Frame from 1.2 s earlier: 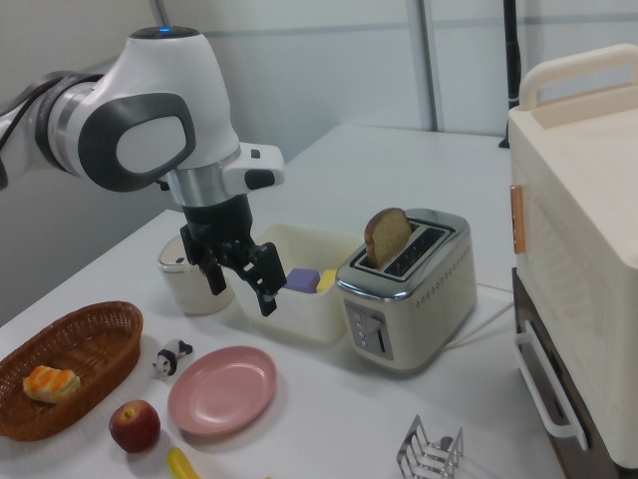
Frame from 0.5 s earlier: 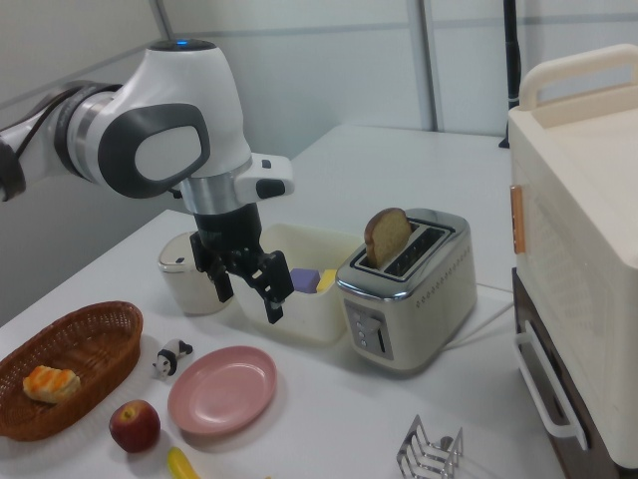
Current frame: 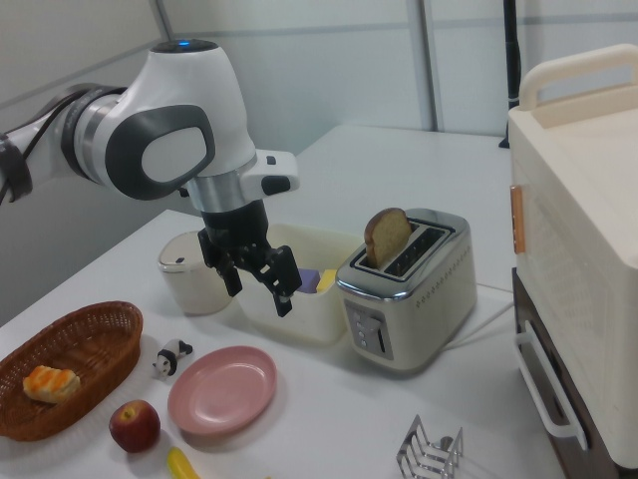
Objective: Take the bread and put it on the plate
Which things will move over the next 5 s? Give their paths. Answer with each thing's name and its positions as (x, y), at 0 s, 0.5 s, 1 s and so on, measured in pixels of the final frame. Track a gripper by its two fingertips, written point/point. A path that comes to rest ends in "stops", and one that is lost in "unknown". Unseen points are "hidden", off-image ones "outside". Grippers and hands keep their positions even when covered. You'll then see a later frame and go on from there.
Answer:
slice of bread: (389, 250) (389, 250) (389, 250) (389, 250) (389, 250) (376, 232) (360, 209) (343, 186) (264, 250) (233, 309) (231, 354)
gripper: (285, 312)/(239, 294) (305, 298)/(260, 281) (336, 265)/(291, 252) (368, 251)/(327, 241) (379, 240)/(343, 231) (389, 242)/(364, 239) (383, 225)/(378, 225) (344, 159)/(340, 158) (251, 233)/(246, 232) (215, 296)/(210, 295) (223, 338)/(219, 338)

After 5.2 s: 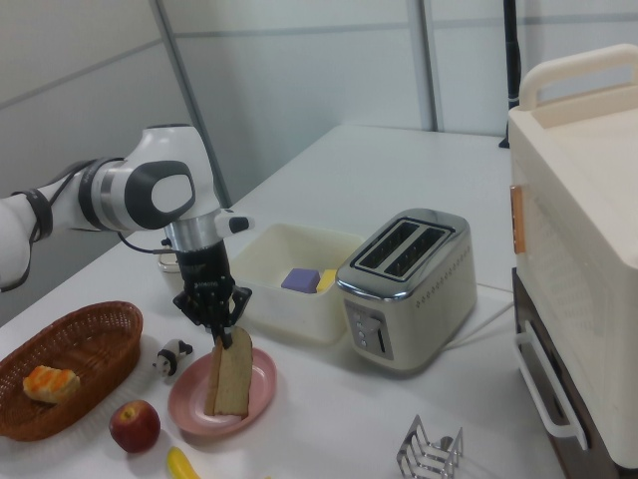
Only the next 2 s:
slice of bread: (230, 374) (228, 381) (226, 388) stops
gripper: (228, 346)/(223, 346) (243, 348)/(209, 348) (230, 329)/(189, 328) (251, 309)/(210, 305) (267, 303)/(229, 287)

